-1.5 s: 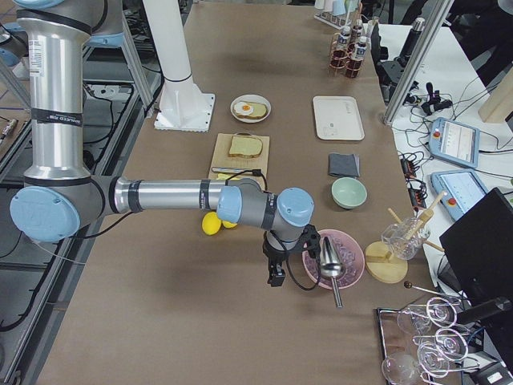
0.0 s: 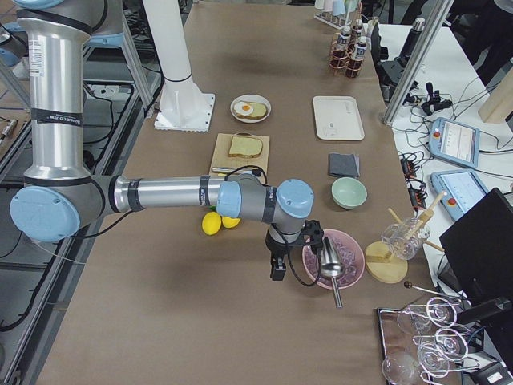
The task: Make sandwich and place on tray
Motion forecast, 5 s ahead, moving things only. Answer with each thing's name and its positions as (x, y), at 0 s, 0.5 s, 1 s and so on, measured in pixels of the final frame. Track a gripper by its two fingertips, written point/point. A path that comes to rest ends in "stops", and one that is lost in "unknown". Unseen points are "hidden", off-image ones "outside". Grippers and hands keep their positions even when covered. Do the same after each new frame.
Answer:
robot's left gripper: outside outside outside outside outside outside outside outside (298, 2)/(293, 8) (295, 13)/(291, 17) (294, 15)/(290, 19)
robot's right gripper: (272, 248)/(274, 276) (272, 248)/(274, 276) (272, 247)/(274, 275) (272, 244)/(273, 272) (270, 243)/(271, 271) (272, 242)/(273, 270) (284, 232)/(291, 259) (290, 202)/(296, 226) (283, 169)/(283, 190) (262, 147)/(260, 165) (254, 143)/(253, 158)

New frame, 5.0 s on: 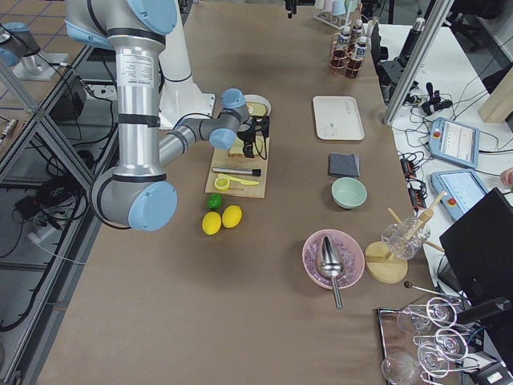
plain bread slice: (245, 147) (245, 147) (245, 147) (245, 146) (245, 145) (245, 144) (246, 136) (246, 122) (244, 109) (244, 99) (248, 101)
robot's right gripper: (254, 142)/(252, 158) (256, 147)/(256, 158) (256, 150)/(255, 159) (255, 150)/(255, 159) (254, 152)/(254, 159) (255, 152)/(255, 154) (256, 142)/(256, 145) (258, 123)/(258, 125) (255, 105)/(254, 106) (252, 101)/(251, 102) (258, 103)/(258, 104)

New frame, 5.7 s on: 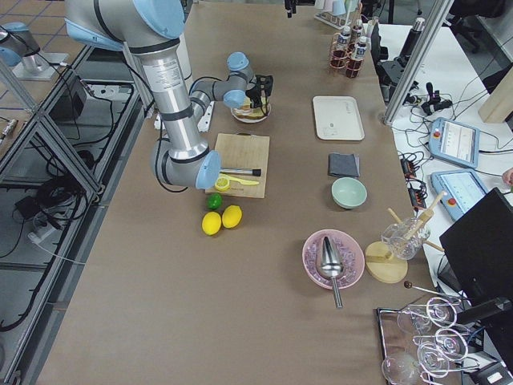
robot's left gripper: (294, 14)/(290, 18) (294, 14)/(290, 18) (294, 14)/(290, 18) (294, 17)/(290, 21) (292, 34)/(289, 37) (286, 54)/(283, 58) (279, 66)/(277, 70) (268, 77)/(265, 82) (261, 86)/(259, 89) (258, 92)/(256, 95) (257, 94)/(255, 97)
robot's right gripper: (261, 106)/(260, 107) (258, 107)/(258, 108) (261, 101)/(260, 111) (276, 104)/(273, 121) (293, 135)/(293, 151) (298, 177)/(303, 194) (294, 204)/(303, 226) (282, 240)/(288, 267) (278, 250)/(282, 278) stops

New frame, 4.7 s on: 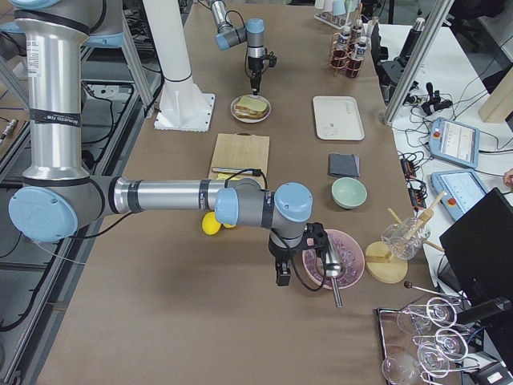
plain bread slice: (251, 105) (251, 105) (251, 105) (251, 105) (262, 101) (282, 94) (304, 93) (331, 101) (339, 106) (340, 111) (340, 112)
round white plate: (251, 108) (251, 108) (251, 108) (251, 108) (261, 105) (281, 98) (304, 97) (330, 105) (337, 110) (337, 115) (337, 116)
bread slice with fried egg: (250, 110) (250, 110) (250, 110) (251, 110) (261, 106) (281, 99) (304, 99) (330, 106) (337, 111) (337, 116) (337, 117)
robot's left gripper: (257, 93)/(255, 96) (256, 95)/(255, 97) (256, 96)/(254, 98) (256, 97)/(255, 97) (259, 95)/(259, 95) (279, 84)/(279, 84) (311, 81)/(311, 82) (334, 89)/(334, 89) (339, 97)/(339, 97) (340, 94)/(340, 99) (328, 76)/(326, 84)
robot's right gripper: (277, 253)/(280, 281) (277, 253)/(280, 281) (277, 253)/(280, 281) (278, 252)/(281, 281) (277, 254)/(279, 282) (275, 254)/(278, 283) (273, 256)/(275, 285) (272, 257)/(274, 286) (271, 258)/(273, 287) (270, 261)/(271, 290) (269, 263)/(270, 292)

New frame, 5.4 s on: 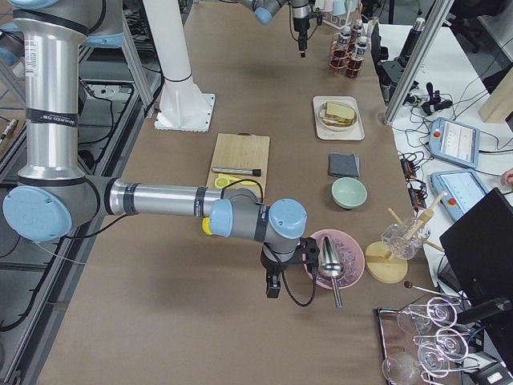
robot's left gripper: (306, 50)/(304, 58) (297, 17)/(293, 26) outside outside outside outside stops

